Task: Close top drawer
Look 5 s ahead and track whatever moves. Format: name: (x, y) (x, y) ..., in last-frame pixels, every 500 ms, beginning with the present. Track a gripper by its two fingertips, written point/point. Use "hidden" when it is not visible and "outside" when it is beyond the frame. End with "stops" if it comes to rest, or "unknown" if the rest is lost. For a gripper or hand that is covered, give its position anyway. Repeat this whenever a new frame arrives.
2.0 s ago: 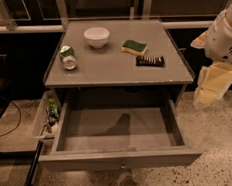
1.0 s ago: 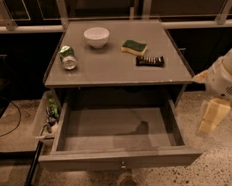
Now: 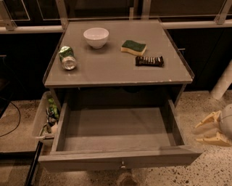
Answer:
grey drawer with knob: (120, 129) (120, 129) (120, 129) (120, 129) (120, 129) (120, 129) (120, 129) (119, 125) (119, 116) (119, 115) (119, 112)
robot gripper: (194, 128)/(195, 140) (190, 133)/(191, 140) (181, 146)/(181, 150) (167, 157)/(167, 160) (155, 164)/(155, 168) (155, 164)/(155, 168) (155, 165)/(156, 170) (150, 154)/(152, 172) (144, 144)/(144, 155) (142, 133)/(142, 138) (142, 128)/(143, 131)

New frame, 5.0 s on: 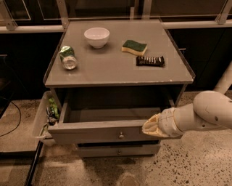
grey drawer with knob: (119, 112) (118, 109) (118, 109) (118, 109) (118, 109) (118, 102) (118, 100) stops
robot gripper: (142, 128)/(143, 131) (146, 126)/(146, 129) (147, 125)/(147, 128) (147, 124)/(147, 130) (148, 121)/(147, 137) (148, 111)/(147, 131) (147, 110)/(146, 117) (148, 107)/(147, 123) (149, 105)/(149, 132) (151, 103)/(152, 136) (155, 98)/(156, 138)

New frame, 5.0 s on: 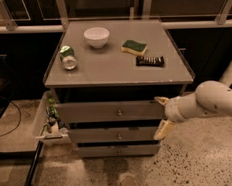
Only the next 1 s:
robot gripper: (155, 98)/(156, 138) (162, 94)/(167, 139) (166, 84)/(174, 131)

